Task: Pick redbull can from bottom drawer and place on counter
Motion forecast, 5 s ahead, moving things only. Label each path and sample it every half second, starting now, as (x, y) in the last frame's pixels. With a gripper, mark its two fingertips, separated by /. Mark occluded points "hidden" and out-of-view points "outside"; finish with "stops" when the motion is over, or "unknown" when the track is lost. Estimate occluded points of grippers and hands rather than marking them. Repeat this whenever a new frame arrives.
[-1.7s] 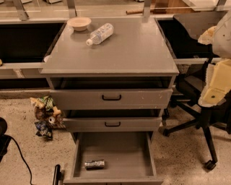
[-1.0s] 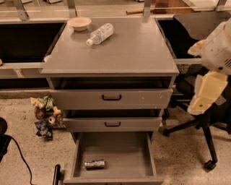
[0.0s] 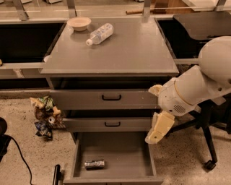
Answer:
robot gripper with yellow fingers: (149, 90)/(148, 142) (144, 95)/(144, 145) (136, 102)/(137, 150) (127, 111)/(130, 156) (118, 119)/(122, 161) (118, 121)/(123, 162) (116, 126)/(122, 164) (114, 130)/(120, 166) (112, 133)/(118, 168) (110, 137)/(114, 170) (107, 140)/(110, 171)

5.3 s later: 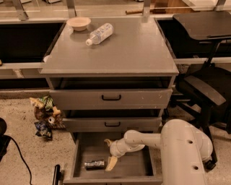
silver and blue Red Bull can: (95, 164) (95, 164) (95, 164) (95, 164) (93, 163) (93, 160) (96, 156) (98, 155) (101, 155) (100, 155) (97, 152)
robot gripper with yellow fingers: (105, 140)/(107, 170) (103, 141)/(106, 170) (99, 142)/(101, 171) (94, 146)/(97, 172) (93, 152)/(94, 169) (93, 154)/(93, 165) (95, 150)/(97, 162) (98, 150)/(99, 161) (100, 149)/(102, 161) (100, 148)/(103, 161) (96, 146)/(100, 160)

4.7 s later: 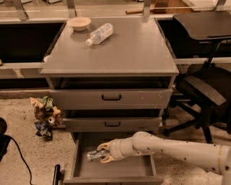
silver and blue Red Bull can: (99, 155) (96, 151) (96, 149) (104, 142) (121, 126) (121, 122) (125, 99) (130, 76) (132, 66) (132, 58) (134, 50)
robot gripper with yellow fingers: (98, 148)/(101, 162) (95, 145)/(99, 159) (96, 142)/(101, 156) (103, 135)/(107, 150) (119, 118)/(122, 135) (120, 113)/(123, 130) (124, 90)/(127, 107) (129, 68)/(132, 84) (131, 58)/(133, 75) (132, 50)/(135, 66) (135, 42)/(136, 58)

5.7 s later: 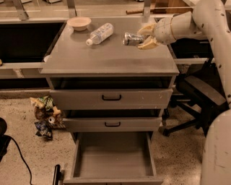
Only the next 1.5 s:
silver and blue Red Bull can: (136, 39) (136, 43) (135, 46) (135, 48)
robot gripper with yellow fingers: (138, 33)/(138, 47) (140, 31)/(138, 52) (143, 29)/(138, 57) (144, 28)/(138, 60)

